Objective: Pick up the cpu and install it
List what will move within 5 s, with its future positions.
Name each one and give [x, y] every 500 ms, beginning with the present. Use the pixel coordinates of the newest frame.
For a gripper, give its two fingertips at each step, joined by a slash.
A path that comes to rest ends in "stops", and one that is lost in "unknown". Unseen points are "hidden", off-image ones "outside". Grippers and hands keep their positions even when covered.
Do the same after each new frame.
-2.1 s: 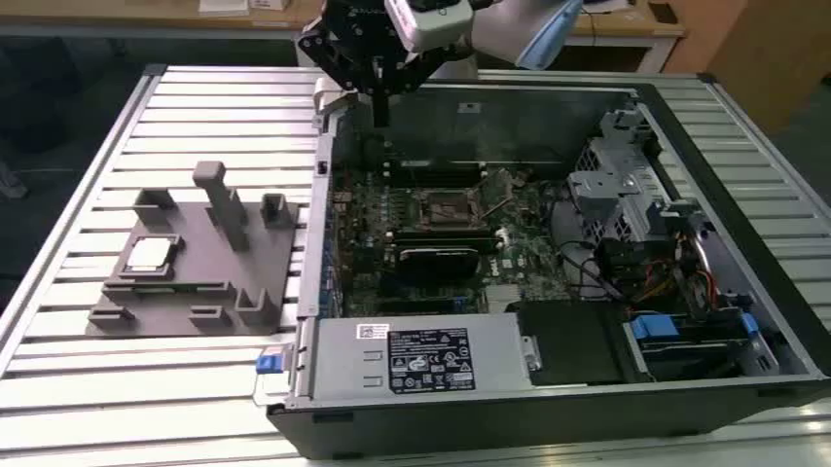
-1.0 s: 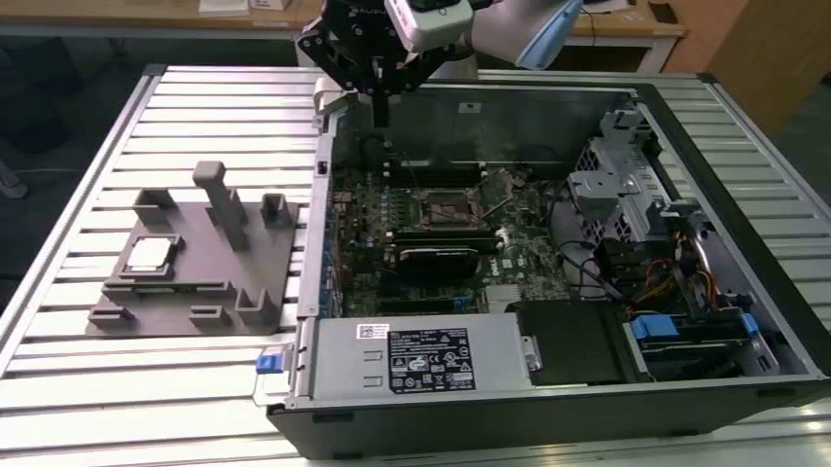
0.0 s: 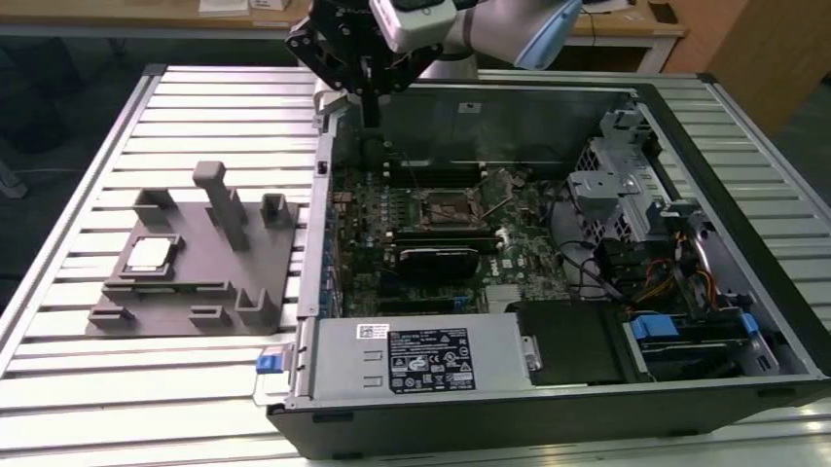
gripper: [375, 134]/[375, 134] [369, 134]/[368, 134] [362, 134]/[361, 134] [355, 135]/[355, 135] [348, 135]/[347, 135] [343, 135]/[342, 135] [338, 136]/[337, 136] [333, 136]/[333, 136] [329, 136]/[329, 136] [325, 136]/[325, 136] [322, 136]/[322, 136]

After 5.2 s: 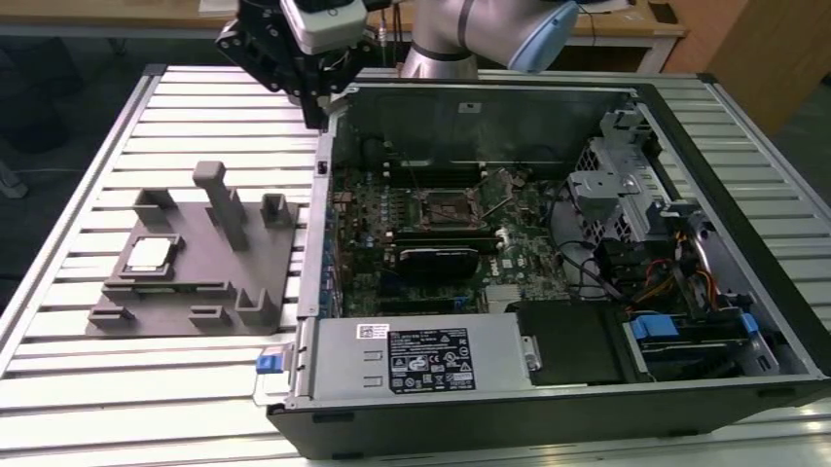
gripper: [321, 136]/[321, 136] [318, 136]/[317, 136] [314, 136]/[314, 136] [311, 136]/[310, 136] [306, 136]/[306, 136] [302, 137]/[301, 136] [297, 137]/[297, 137] [293, 137]/[292, 137] [287, 137]/[287, 137] [282, 138]/[281, 138] [276, 138]/[276, 138]

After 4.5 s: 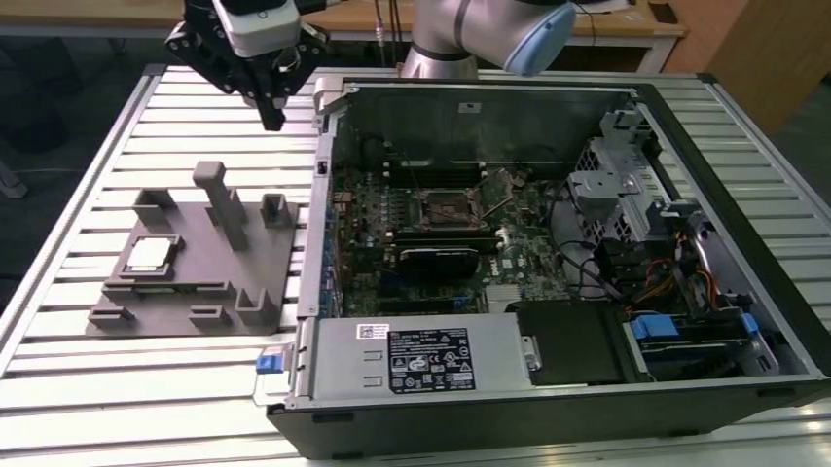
gripper: [282, 138]/[281, 138] [276, 138]/[276, 138] [271, 138]/[270, 138] [262, 139]/[262, 139] [252, 140]/[251, 140] [243, 141]/[243, 141] [235, 142]/[235, 141] [227, 142]/[226, 142] [219, 143]/[218, 143] [210, 144]/[209, 144] [201, 144]/[201, 144]

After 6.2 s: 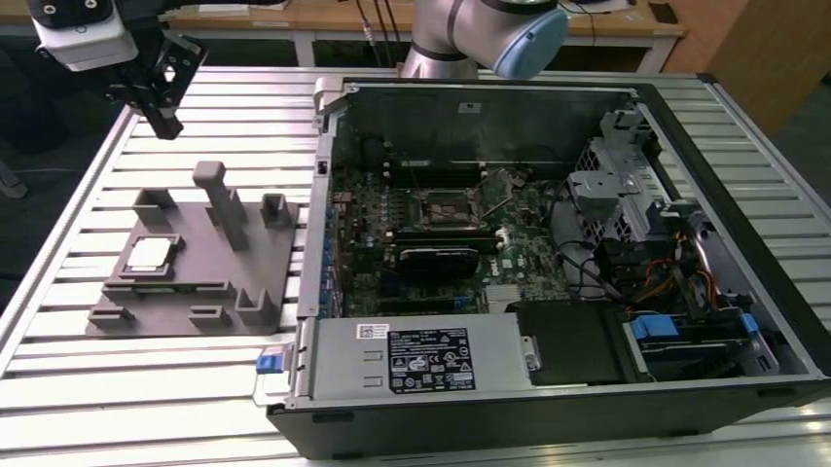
gripper: [181, 146]/[181, 146] [172, 147]/[172, 147] [164, 147]/[163, 147] [155, 149]/[155, 149] [149, 153]/[148, 153] [146, 159]/[145, 159] [146, 164]/[145, 164] [145, 169]/[145, 169] [145, 173]/[144, 173] [146, 178]/[146, 178] [147, 184]/[147, 184]

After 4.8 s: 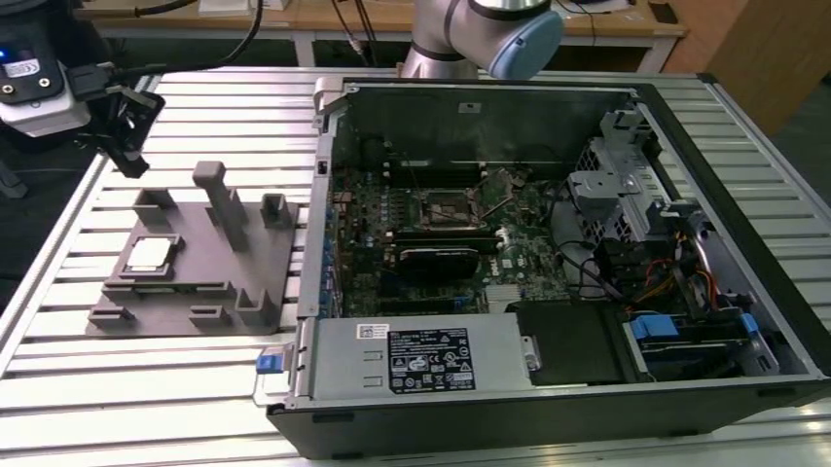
gripper: [147, 182]/[146, 182] [147, 187]/[147, 187] [149, 193]/[148, 193] [148, 193]/[148, 193] [148, 193]/[148, 193] [149, 194]/[148, 194] [149, 197]/[148, 197] [150, 202]/[149, 202] [150, 208]/[150, 208] [147, 212]/[147, 212] [146, 217]/[146, 217]

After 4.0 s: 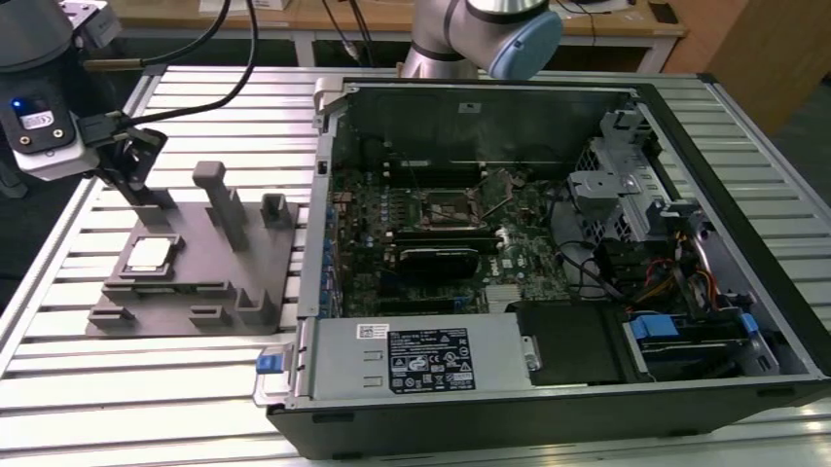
gripper: [150, 208]/[150, 208] [147, 212]/[147, 212] [146, 217]/[146, 217] [145, 222]/[145, 222] [143, 228]/[143, 228] [143, 233]/[142, 233] [146, 238]/[145, 238] [148, 243]/[147, 242] [150, 247]/[150, 247] [151, 250]/[150, 250] [152, 254]/[152, 254]

